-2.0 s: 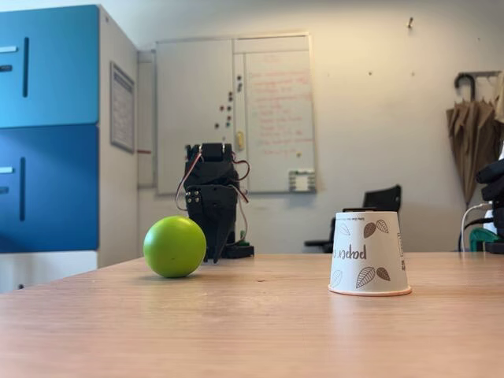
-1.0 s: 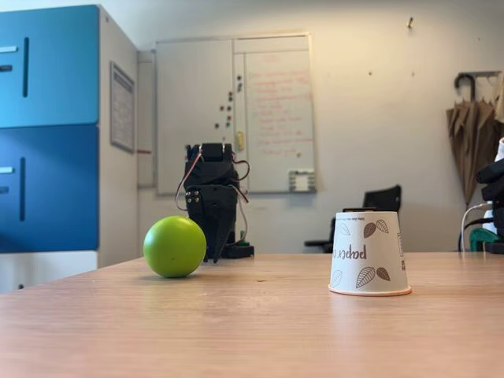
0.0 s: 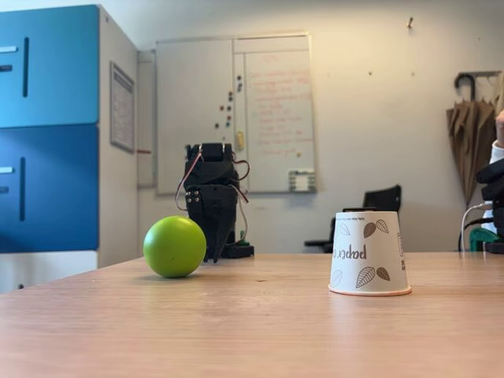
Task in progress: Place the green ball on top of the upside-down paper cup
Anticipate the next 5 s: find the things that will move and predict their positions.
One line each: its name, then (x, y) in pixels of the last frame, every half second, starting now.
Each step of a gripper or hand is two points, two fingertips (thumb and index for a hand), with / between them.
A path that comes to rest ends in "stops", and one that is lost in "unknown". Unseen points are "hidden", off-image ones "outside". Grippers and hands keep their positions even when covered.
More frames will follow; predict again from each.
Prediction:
green ball: (175, 246) (175, 246) (175, 246) (175, 246) (175, 246) (175, 246) (175, 246) (173, 246) (173, 223) (179, 165) (249, 130)
human hand: outside outside (501, 155)/(486, 166) (500, 154)/(494, 167) (502, 113)/(500, 128) outside outside outside outside outside outside
gripper: (212, 260)/(212, 260) (212, 260)/(212, 260) (212, 260)/(212, 260) (208, 261)/(208, 261) (200, 212)/(198, 212) (206, 192)/(182, 192) (221, 218)/(163, 218) (203, 244)/(140, 247) (200, 257)/(160, 260) (200, 195)/(160, 188) (296, 51)/(261, 24)

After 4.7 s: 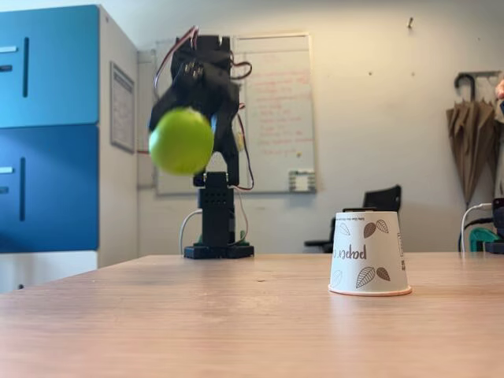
green ball: (181, 142) (295, 123) (361, 137) (361, 177) (369, 177) (368, 176) (369, 176) (371, 176) stops
human hand: outside outside outside outside outside outside outside outside (502, 105)/(495, 106) (502, 116)/(497, 121) (502, 137)/(496, 147)
gripper: (217, 125)/(178, 110) (352, 71)/(320, 42) (386, 158)/(360, 140) (386, 194)/(361, 183) (396, 196)/(369, 184) (394, 188)/(368, 174) (392, 186)/(361, 168) (392, 184)/(356, 161) (385, 98)/(350, 58) (254, 89)/(242, 85) (201, 207)/(201, 207)

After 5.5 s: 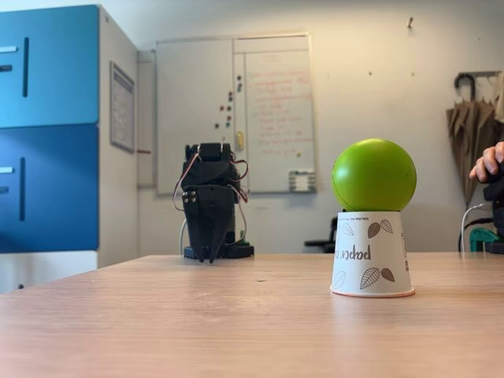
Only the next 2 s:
human hand: (502, 161)/(493, 172) (501, 154)/(484, 161) outside outside outside

